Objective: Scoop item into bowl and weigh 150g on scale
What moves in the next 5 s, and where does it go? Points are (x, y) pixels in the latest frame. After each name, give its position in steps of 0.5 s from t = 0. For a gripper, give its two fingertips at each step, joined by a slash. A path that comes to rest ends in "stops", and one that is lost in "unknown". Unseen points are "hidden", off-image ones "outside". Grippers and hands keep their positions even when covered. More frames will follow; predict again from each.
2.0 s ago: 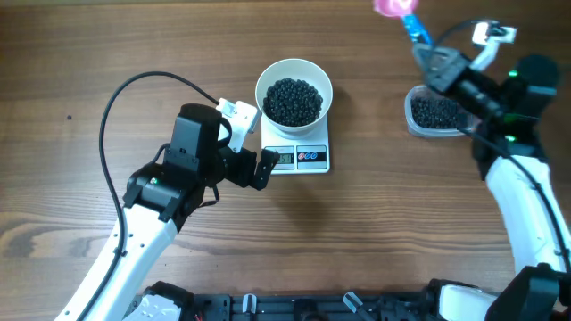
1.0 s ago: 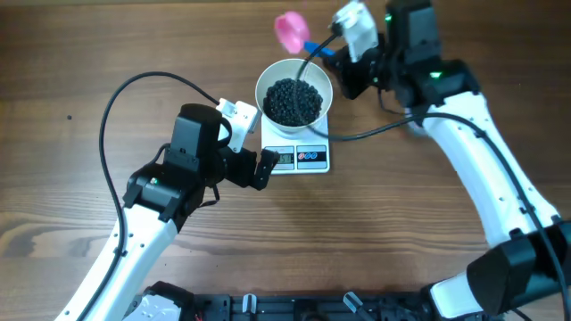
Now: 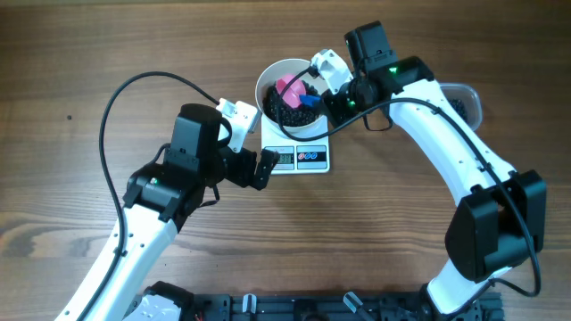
pink scoop with blue handle: (296, 93) (298, 82) (301, 72) (302, 66) (303, 62) (300, 61) (294, 64) (294, 61) (295, 60) (298, 49) (390, 62)
right gripper: (313, 104)/(317, 97) (318, 96)/(321, 89) (323, 87)/(326, 80) (325, 82)/(328, 75) (326, 78)/(329, 71) (325, 77)/(327, 70) (320, 80)/(323, 73) (320, 77)/(323, 70) (321, 76)/(324, 69) (321, 68)/(324, 61) (401, 78)/(406, 71)

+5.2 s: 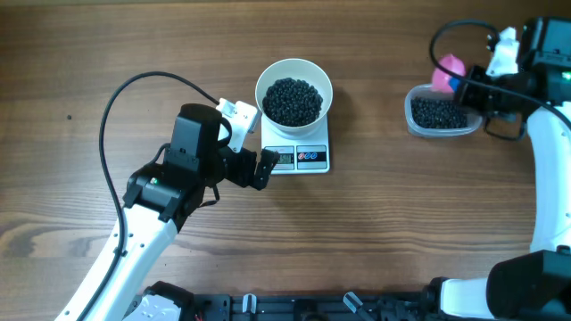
pink scoop with blue handle: (451, 76) (443, 114) stops
right gripper: (455, 89)/(459, 82) (447, 126)/(453, 120) (455, 128)/(465, 111) (453, 123)/(475, 96) (451, 144)/(484, 134) (441, 169)/(489, 171) (421, 161)/(479, 152) (404, 165)/(459, 153) (406, 164)/(461, 157) stops

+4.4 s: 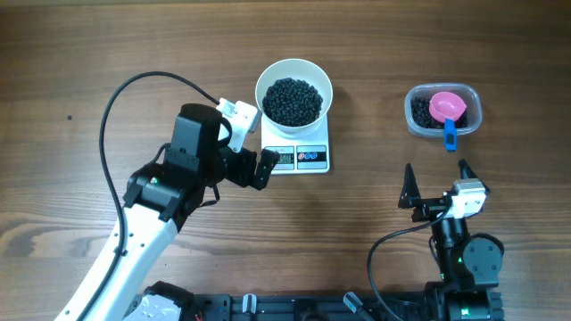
left gripper: (239, 132)/(277, 153) (239, 131)/(277, 153) (240, 130)/(277, 152) (217, 133)/(260, 149) (167, 149)/(218, 154) (148, 156)/(200, 157) (154, 161)/(204, 164) (159, 166)/(209, 170) (153, 167)/(204, 169) (147, 168)/(198, 167) (145, 169)/(196, 167)

